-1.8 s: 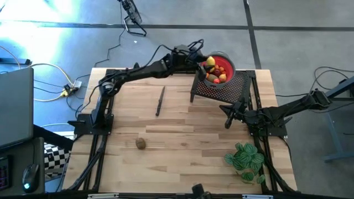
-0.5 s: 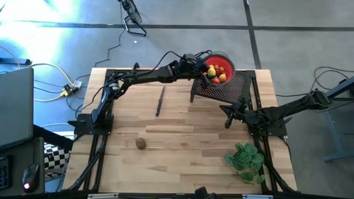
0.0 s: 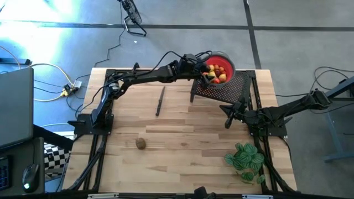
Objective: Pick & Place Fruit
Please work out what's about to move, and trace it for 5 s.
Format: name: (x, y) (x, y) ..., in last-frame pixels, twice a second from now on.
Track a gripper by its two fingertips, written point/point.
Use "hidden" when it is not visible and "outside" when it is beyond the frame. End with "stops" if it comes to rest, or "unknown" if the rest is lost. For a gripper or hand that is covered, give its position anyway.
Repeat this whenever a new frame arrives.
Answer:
robot's left gripper: (209, 70)/(214, 76) (212, 66)/(216, 73) (216, 59)/(220, 67) (217, 58)/(220, 66) (212, 70)/(214, 78) (211, 77)/(211, 80) (208, 97)/(208, 97) (202, 110)/(202, 110) (179, 108)/(179, 108) (168, 116)/(168, 116) (167, 117)/(167, 117)

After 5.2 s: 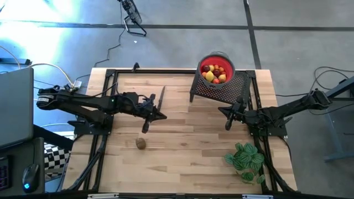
robot's left gripper: (167, 117)/(167, 117) (166, 119)/(166, 119) (166, 118)/(166, 118) (155, 117)/(155, 117) (149, 125)/(149, 125) (145, 134)/(145, 134) (153, 130)/(153, 130) (156, 130)/(156, 130) (143, 134)/(143, 134) (142, 133)/(144, 134) (138, 129)/(148, 137)

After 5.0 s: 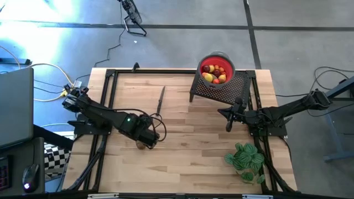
robot's left gripper: (138, 129)/(148, 137) (138, 128)/(149, 138) (135, 137)/(145, 146) (134, 138)/(143, 147) (136, 140)/(145, 148) (138, 139)/(146, 148) (138, 139)/(146, 148) (138, 139)/(146, 148) (139, 140)/(145, 147) stops

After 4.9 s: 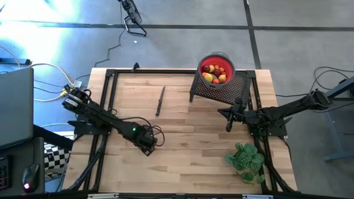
brown kiwi: hidden hidden hidden hidden (179, 126) (188, 106) (193, 87) (194, 82) (195, 83) (197, 85) (194, 74)
robot's left gripper: (141, 141)/(147, 147) (141, 140)/(147, 147) (147, 141)/(152, 148) (163, 137)/(167, 143) (180, 123)/(183, 130) (187, 101)/(191, 109) (193, 84)/(197, 91) (193, 78)/(197, 85) (195, 83)/(198, 90) (197, 80)/(200, 89) (195, 70)/(198, 77)

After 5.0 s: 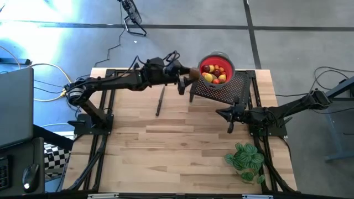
brown kiwi: (194, 74) (199, 66) (207, 62) (215, 59) (214, 61) (223, 71) (225, 70) (223, 67) stops
robot's left gripper: (195, 70)/(198, 77) (199, 63)/(202, 70) (212, 52)/(216, 58) (213, 57)/(217, 63) (213, 58)/(217, 64) (212, 59)/(217, 66) (214, 62)/(218, 69) (216, 63)/(218, 66) (214, 73)/(214, 74) (217, 83)/(217, 83) (210, 93)/(210, 93)

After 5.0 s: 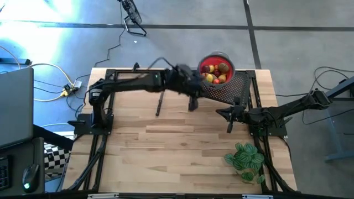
robot's left gripper: (210, 93)/(210, 93) (210, 99)/(210, 99) (206, 96)/(206, 96) (202, 104)/(202, 104) (202, 104)/(202, 104) (202, 104)/(202, 104) (202, 104)/(202, 104) (198, 107)/(198, 107) (182, 105)/(182, 105) (179, 107)/(179, 107) (179, 108)/(179, 108)

